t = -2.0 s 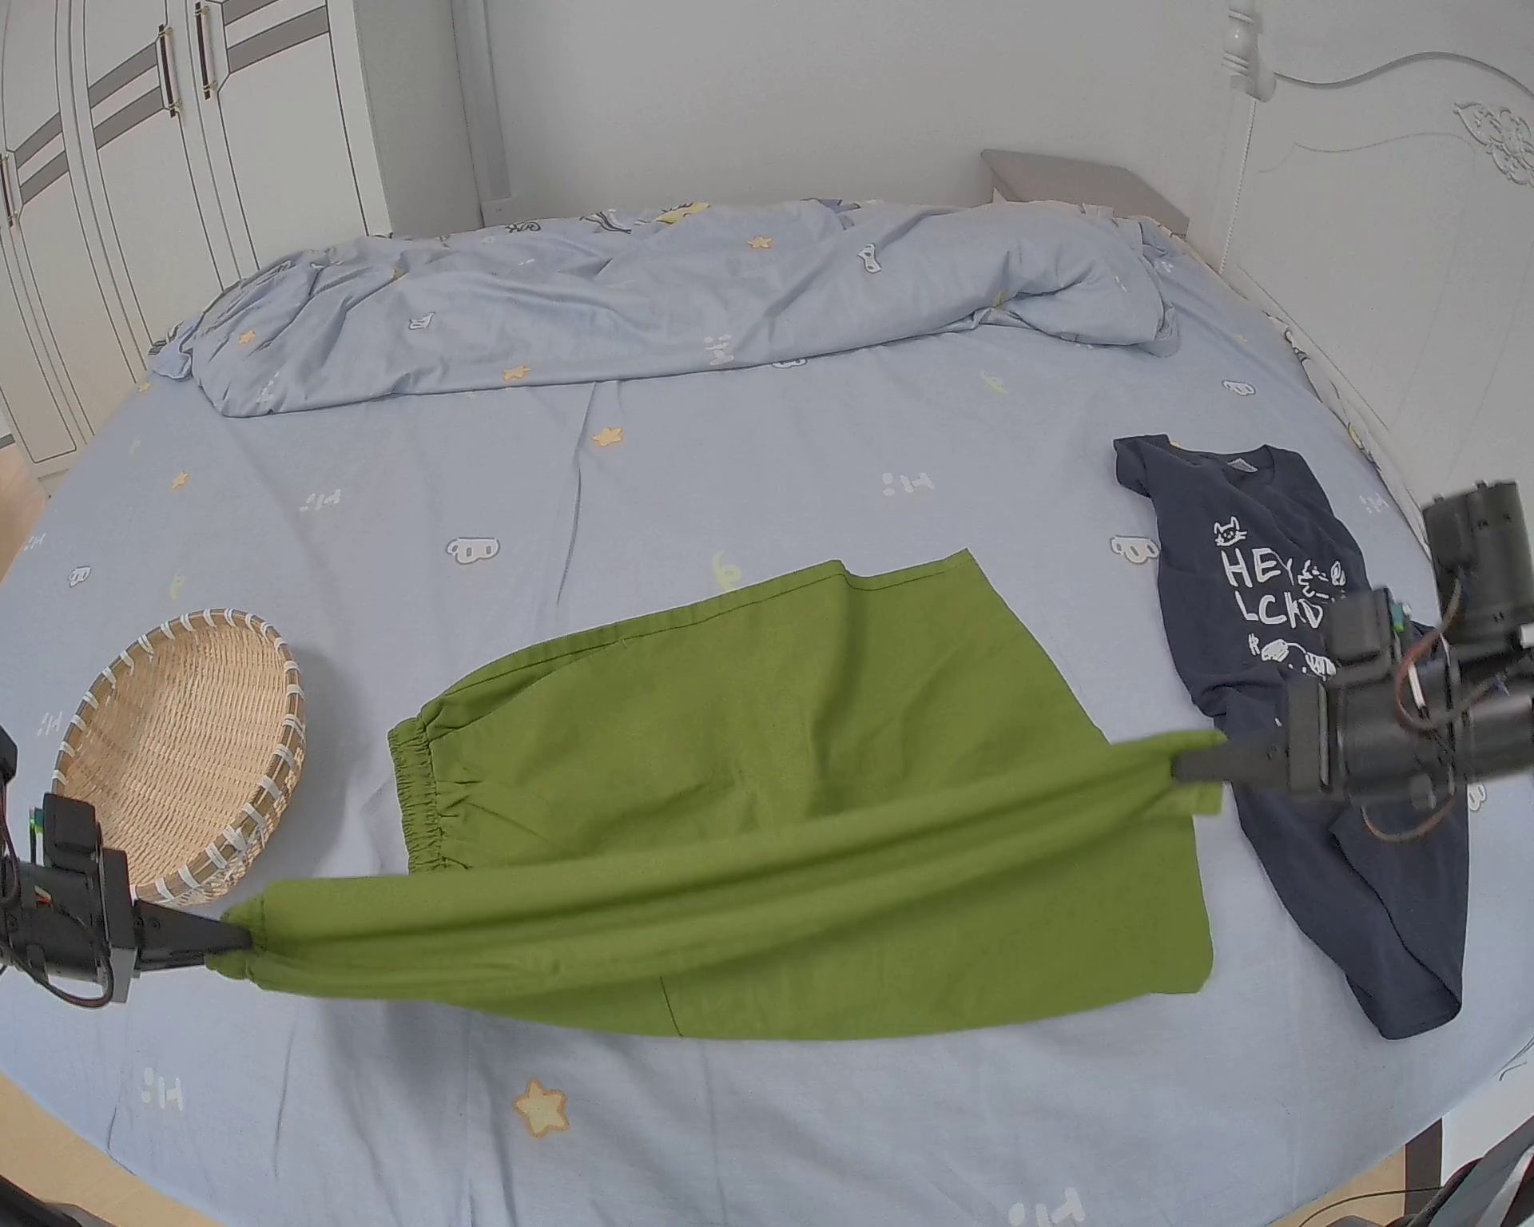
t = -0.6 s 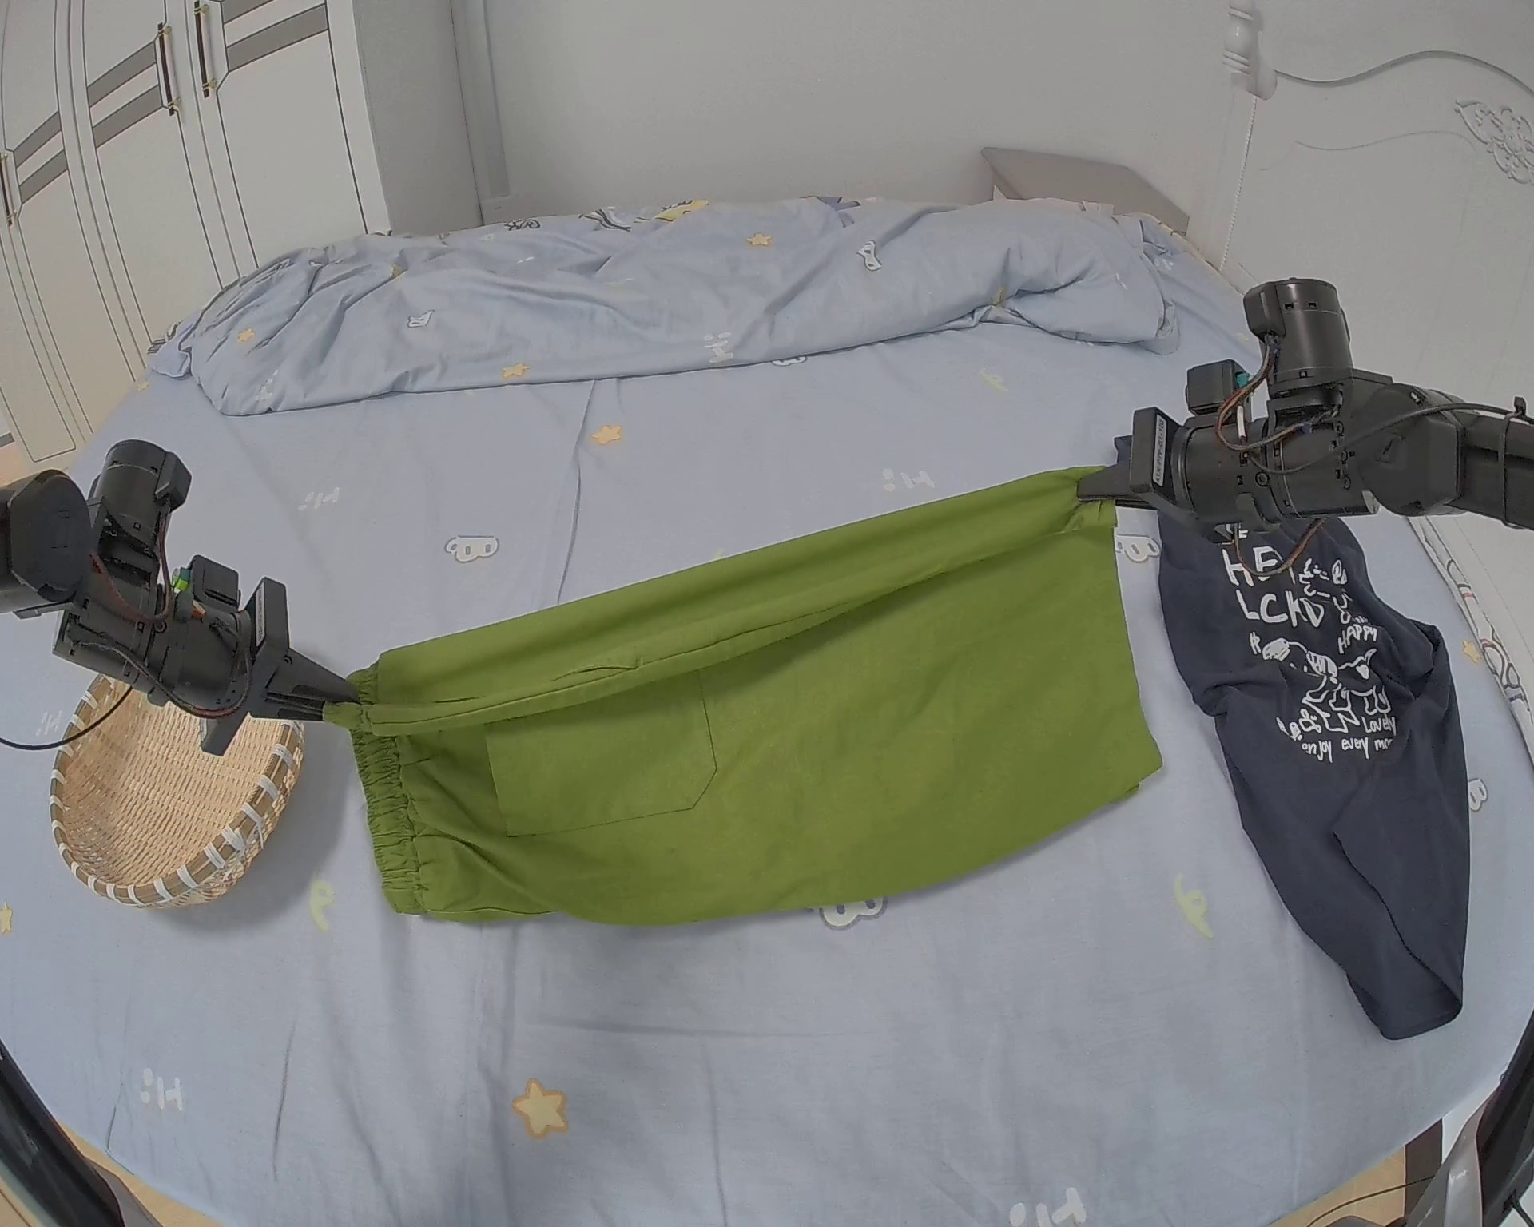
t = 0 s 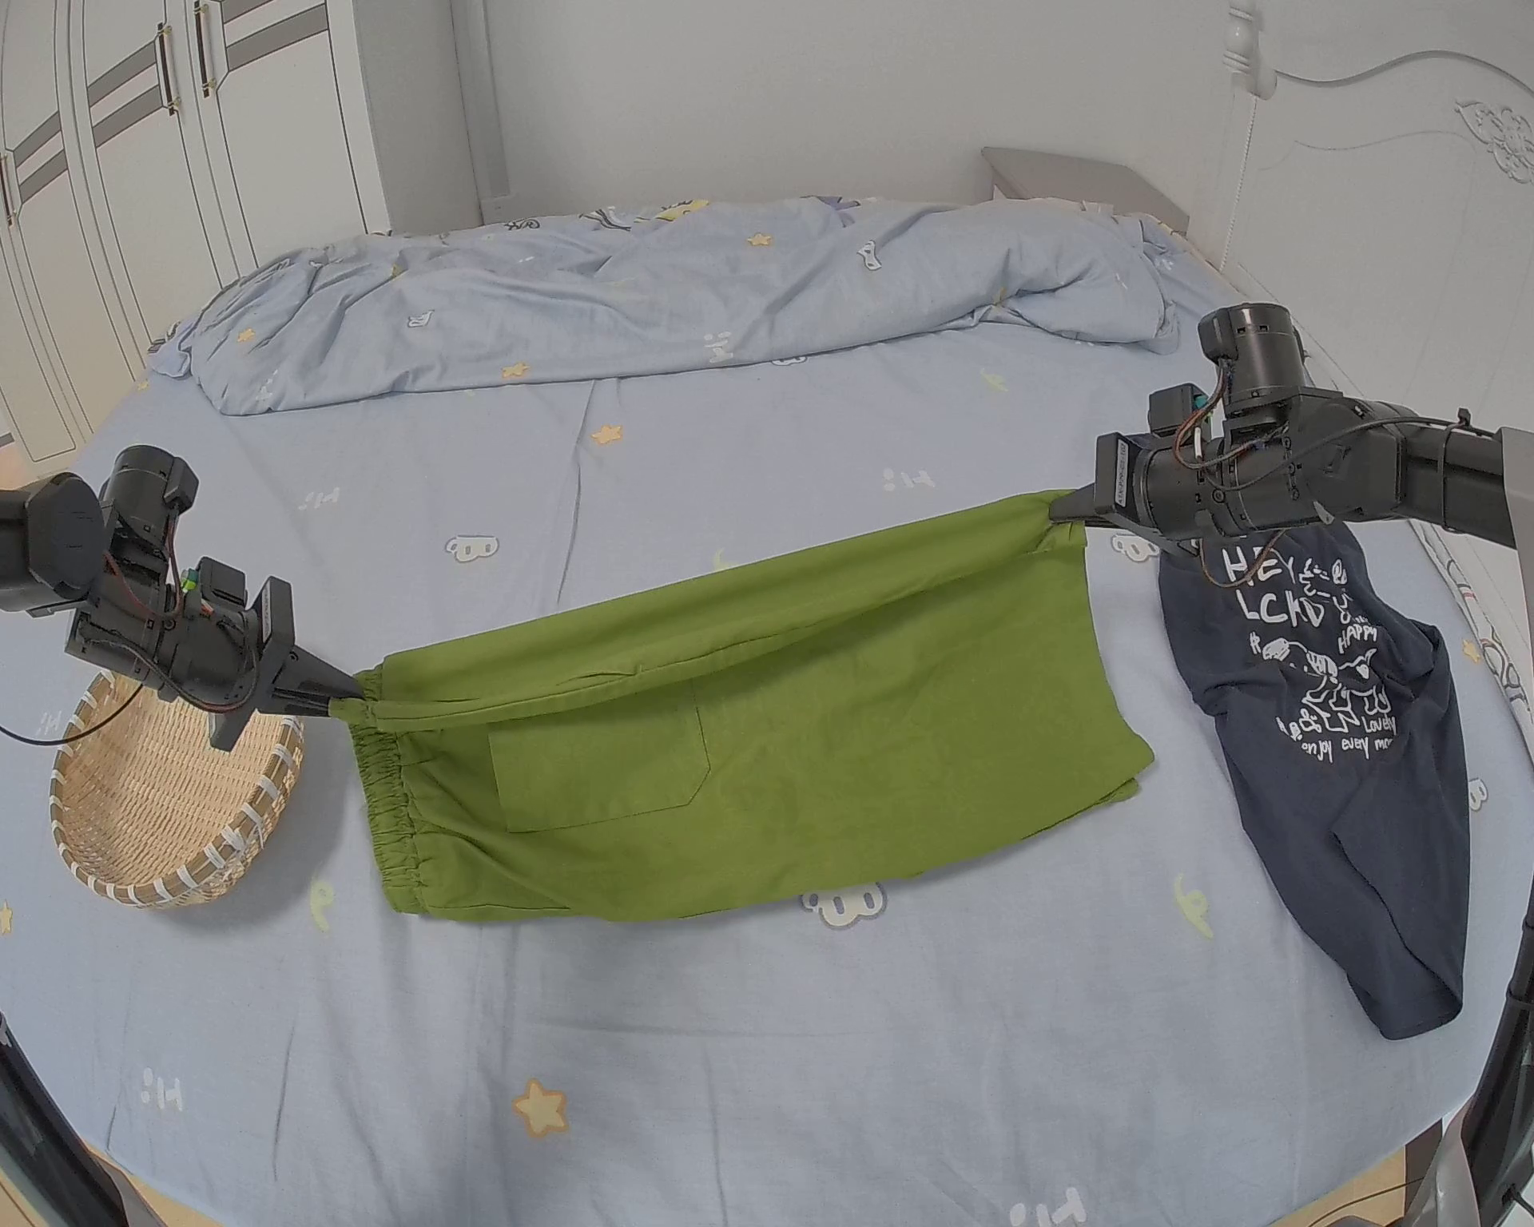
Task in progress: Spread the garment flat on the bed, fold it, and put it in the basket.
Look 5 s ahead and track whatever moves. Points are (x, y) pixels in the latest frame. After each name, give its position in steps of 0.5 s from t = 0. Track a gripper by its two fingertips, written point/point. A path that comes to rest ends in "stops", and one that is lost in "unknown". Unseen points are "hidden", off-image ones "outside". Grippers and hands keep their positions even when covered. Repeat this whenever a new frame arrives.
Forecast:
robot's left gripper: (353, 698)/(360, 690) (366, 711)/(372, 703) (360, 745)/(419, 673) (415, 727)/(487, 637) (434, 639)/(486, 543) (435, 655)/(488, 560) (377, 776)/(431, 698) (390, 808)/(453, 761) (419, 807)/(482, 760) (446, 786)/(477, 757) (443, 762)/(452, 752)
robot's right gripper: (1060, 512)/(1066, 515) (1050, 536)/(1056, 539) (994, 548)/(1066, 577) (994, 563)/(1076, 596) (1011, 544)/(1093, 580) (1039, 550)/(1117, 590) (1096, 564)/(1151, 621) (1114, 579)/(1165, 638) (1111, 587)/(1162, 645) (1112, 589)/(1164, 647) (1107, 658)/(1161, 706)

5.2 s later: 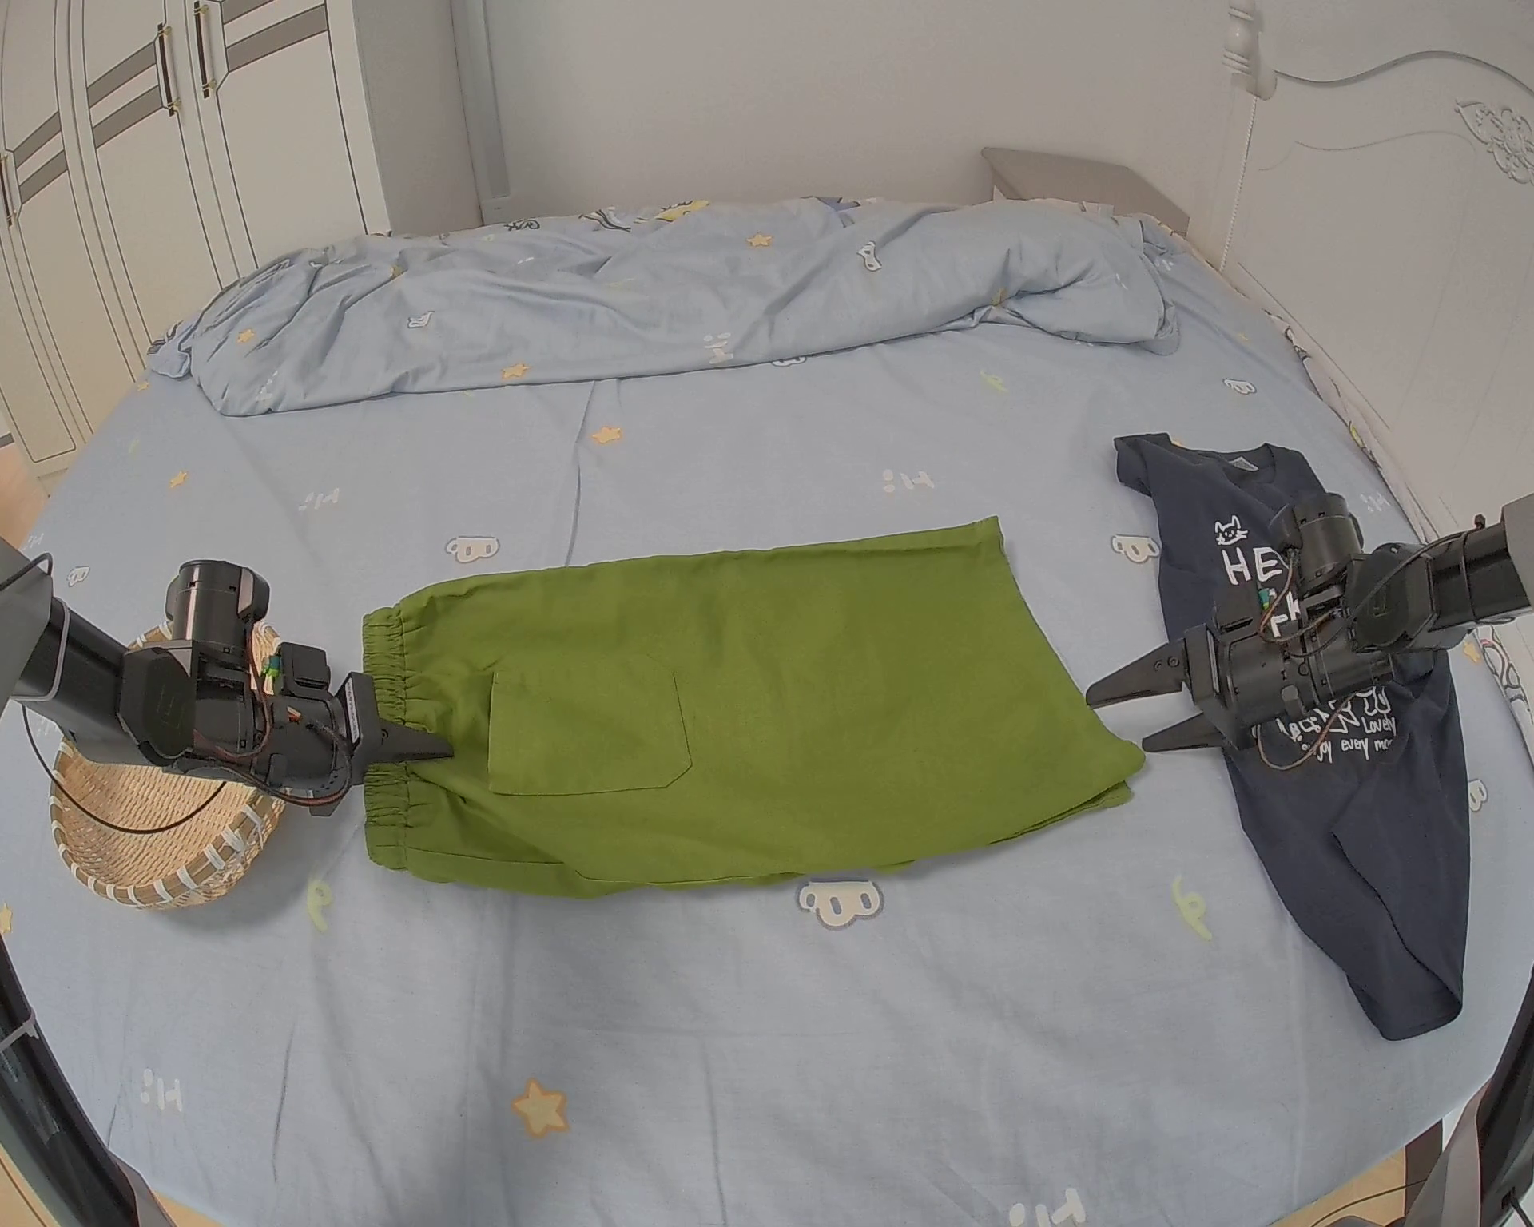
green shorts: (745, 714) (745, 715) (745, 716) (742, 728) (733, 755) (736, 878) (733, 992) (702, 987) (688, 992) (640, 978) (647, 975)
robot's left gripper: (438, 754)/(447, 745) (438, 751)/(446, 742) (439, 752)/(448, 742) (438, 753)/(446, 744) (417, 779)/(426, 770) (375, 922)/(384, 916) (363, 976)/(373, 972) (339, 967)/(349, 964) (322, 963)/(332, 960) (268, 918)/(277, 913) (307, 902)/(321, 897)
robot's right gripper: (1092, 699)/(1146, 741) (1049, 737)/(1107, 777) (1036, 757)/(1088, 793) (1067, 774)/(1072, 778) (1095, 802)/(1101, 806) (1150, 1005)/(1156, 1006) (1147, 1107)/(1154, 1105) (1116, 1111)/(1185, 1099) (1133, 988)/(1197, 990) (1147, 917)/(1208, 930) (1147, 916)/(1208, 929)

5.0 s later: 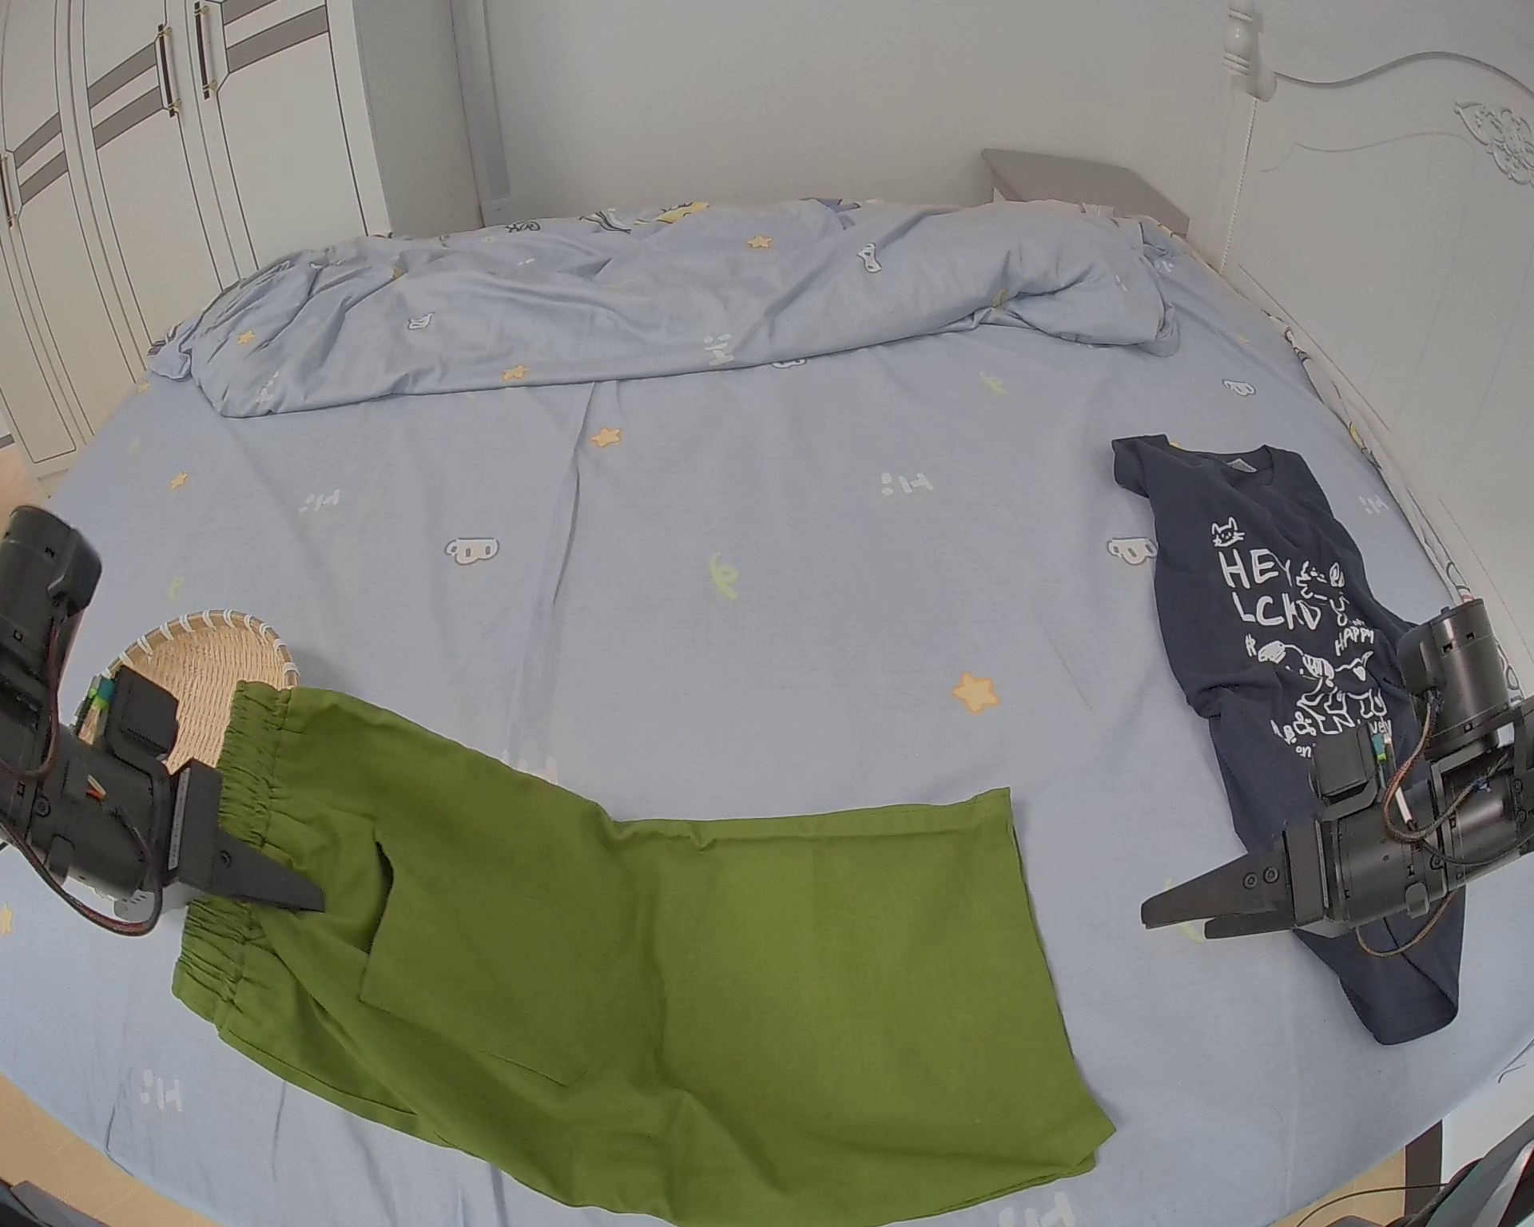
green shorts: (647, 975) (714, 966) (771, 983) (829, 1001) (863, 1011) (863, 1011) (864, 1011) (865, 1010) (827, 994) (718, 952) (702, 946)
robot's left gripper: (307, 902)/(321, 897) (532, 893)/(560, 892) (837, 934)/(871, 929) (915, 903)/(1112, 833) (780, 930)/(953, 870) (618, 934)/(721, 902) (653, 991)/(747, 975) (758, 1018)/(845, 1002) (739, 986)/(752, 982) (640, 889)/(653, 882) (631, 900)/(645, 893)
robot's right gripper: (1147, 916)/(1208, 929) (1146, 920)/(1208, 933) (1142, 931)/(1212, 939) (1140, 939)/(1210, 946) (1134, 934)/(1204, 939) (1142, 832)/(1206, 846) (1147, 807)/(1209, 825) stops

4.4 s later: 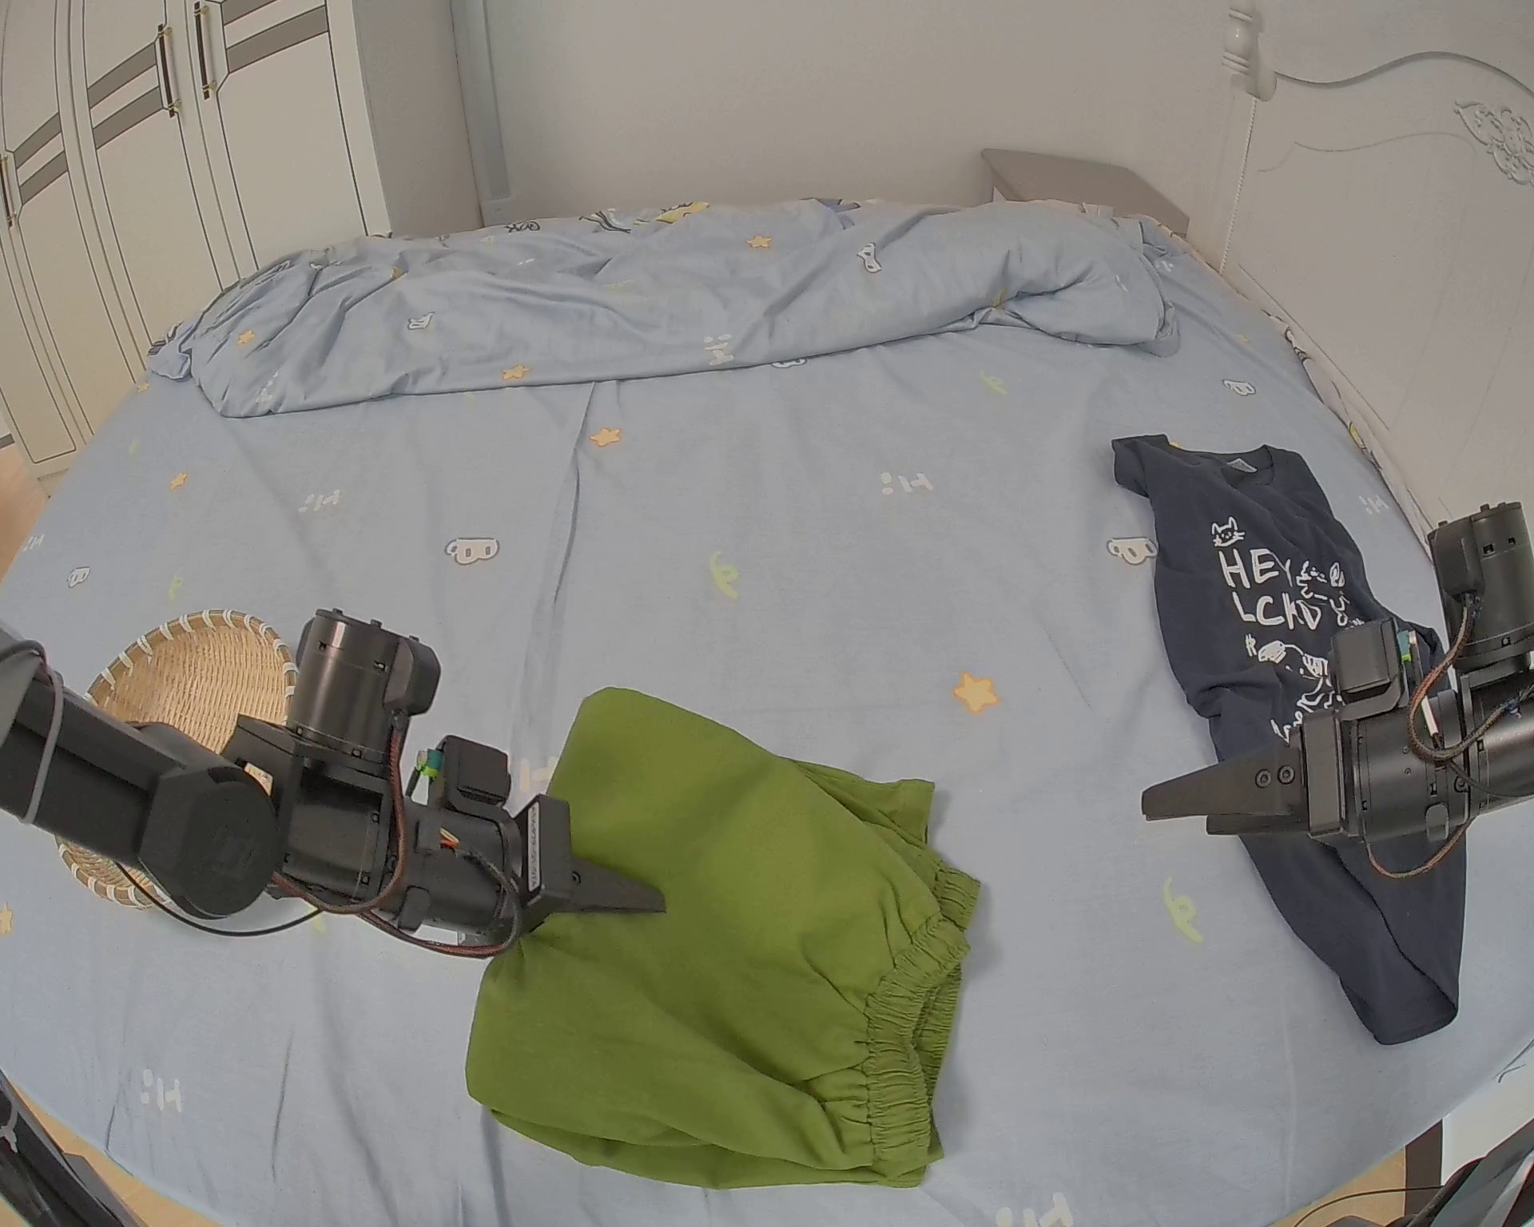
green shorts: (721, 954) (706, 947) (696, 944) (707, 949) (691, 927) (559, 796) (439, 683) (378, 678) (380, 734) (375, 758) (365, 761)
robot's left gripper: (648, 904)/(661, 897) (629, 903)/(643, 896) (635, 900)/(650, 894) (669, 919)/(684, 917) (656, 880)/(676, 886) (546, 774)/(567, 785) (367, 585)/(384, 589) (331, 557)/(344, 556) (303, 635)/(314, 631) (304, 728)/(316, 726) (290, 741)/(312, 738)

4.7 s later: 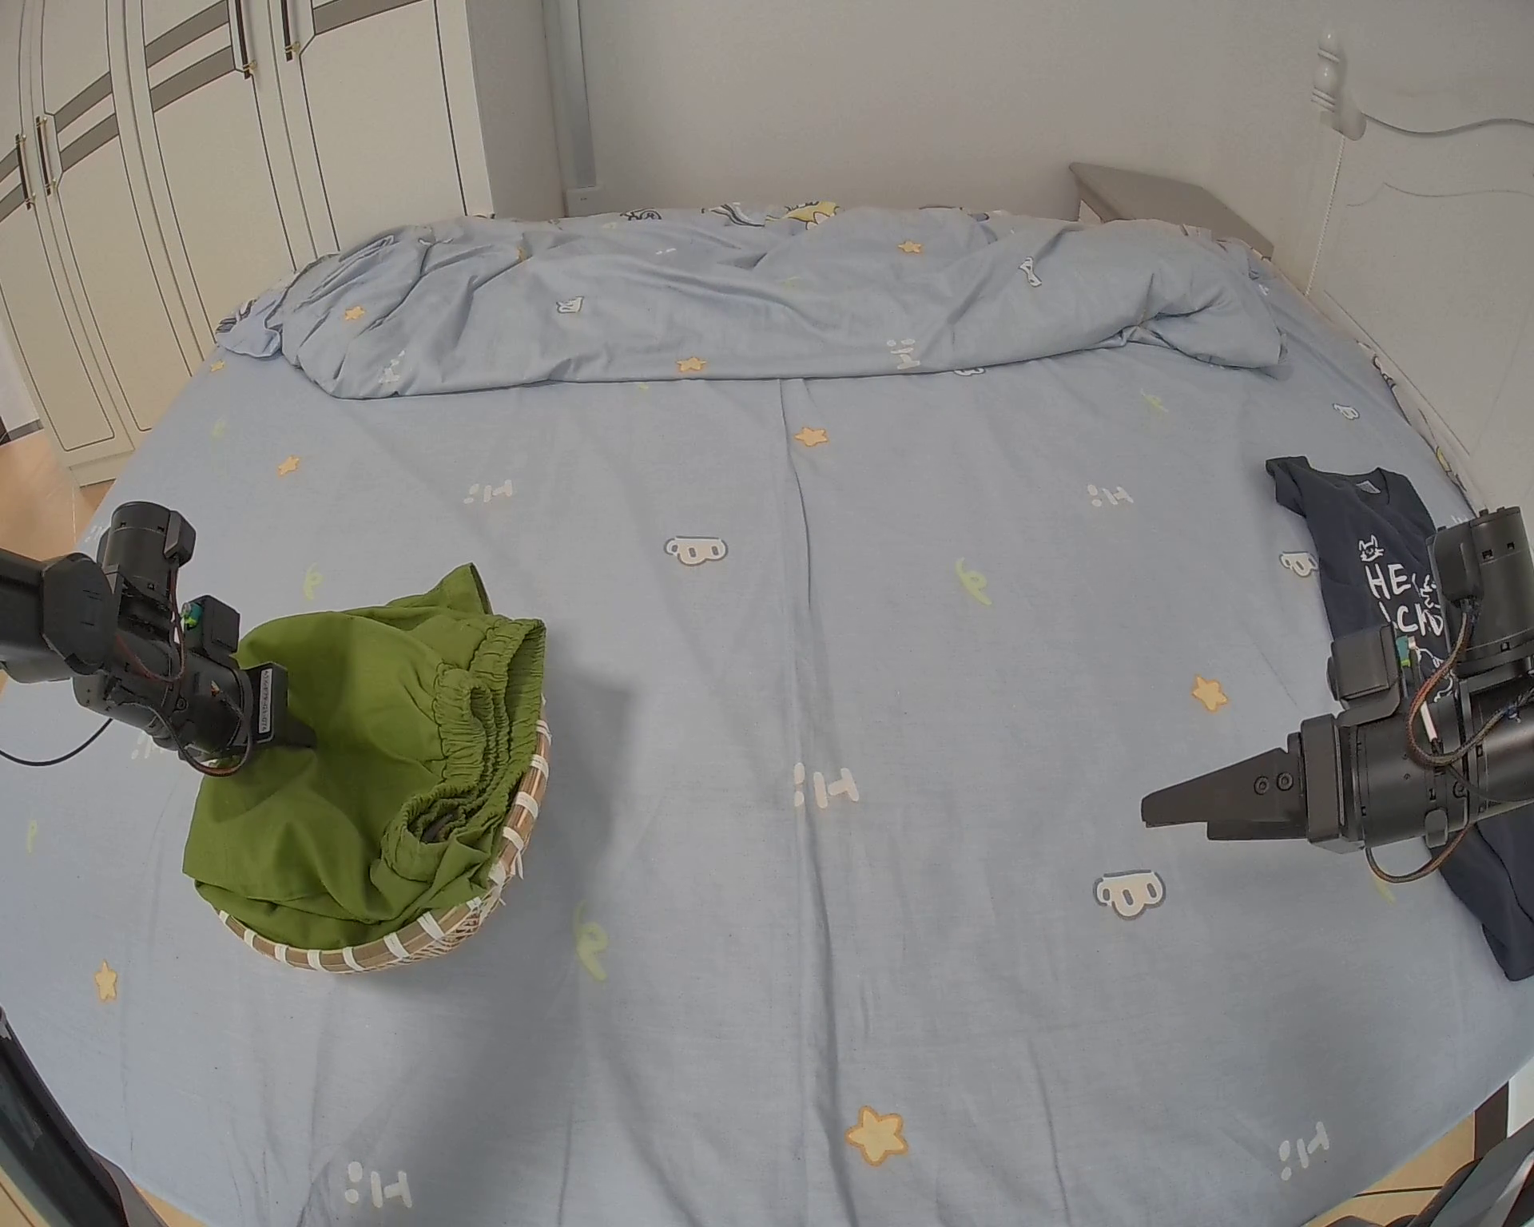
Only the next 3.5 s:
robot's left gripper: (299, 737)/(311, 735) (257, 742)/(335, 731) (202, 676)/(295, 663) (114, 700)/(212, 702) (80, 968)/(180, 1043) (121, 1078)/(232, 1162) (67, 1028)/(175, 1091) (64, 1023)/(173, 1084)
robot's right gripper: (1147, 813)/(1210, 829) (1147, 813)/(1210, 829) (1154, 807)/(1217, 823) (1268, 829)/(1325, 810) (1451, 961)/(1498, 905) (1400, 1119)/(1462, 1039) (1452, 994)/(1525, 933) (1421, 1027)/(1505, 976)

